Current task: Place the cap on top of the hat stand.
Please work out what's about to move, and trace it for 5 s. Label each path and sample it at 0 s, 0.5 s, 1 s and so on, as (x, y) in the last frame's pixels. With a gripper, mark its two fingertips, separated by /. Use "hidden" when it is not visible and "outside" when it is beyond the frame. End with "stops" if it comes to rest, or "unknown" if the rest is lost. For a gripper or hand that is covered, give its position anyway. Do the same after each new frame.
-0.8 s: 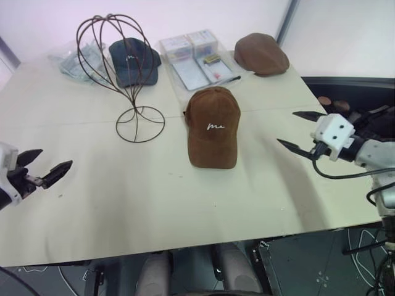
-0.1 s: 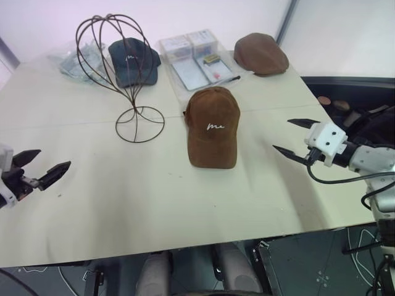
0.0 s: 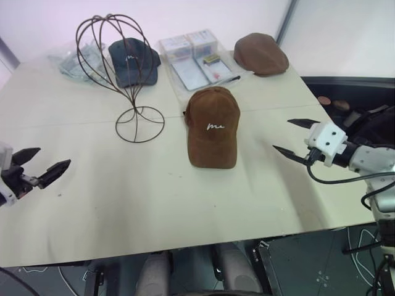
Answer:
brown baseball cap: (212, 127) (212, 127) (212, 127) (212, 127) (212, 127) (208, 127) (202, 123) (211, 54) hidden (104, 1) (99, 21)
left gripper: (41, 148)/(71, 160) (54, 144)/(81, 158) (74, 139)/(96, 156) (92, 131)/(111, 151) (90, 131)/(111, 151) (84, 130)/(106, 150) (80, 131)/(102, 150) (66, 126)/(90, 144) (23, 95)/(46, 112) (0, 82)/(12, 97) (0, 90)/(11, 104)
right gripper: (286, 121)/(272, 145) (278, 133)/(266, 159) (265, 145)/(256, 173) (239, 156)/(228, 182) (230, 155)/(223, 174) (226, 153)/(222, 164) (225, 147)/(223, 152) (234, 84)/(233, 88) (216, 18)/(213, 19) (157, 7)/(154, 12) (123, 50)/(121, 55)

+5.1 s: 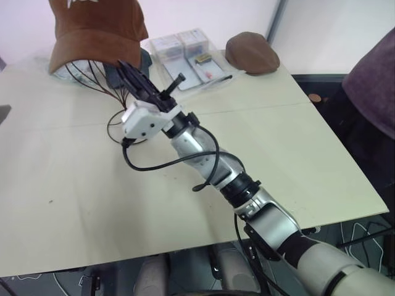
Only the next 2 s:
brown baseball cap: (98, 26) (94, 39) (104, 59) (112, 66) (119, 63)
left gripper: (0, 91)/(12, 106) (0, 94)/(15, 109) (0, 91)/(19, 105) (0, 101)/(27, 114) (0, 126)/(31, 133)
right gripper: (118, 60)/(116, 65) (108, 78)/(107, 85) (123, 84)/(114, 110) (164, 89)/(150, 119) (238, 83)/(221, 109)

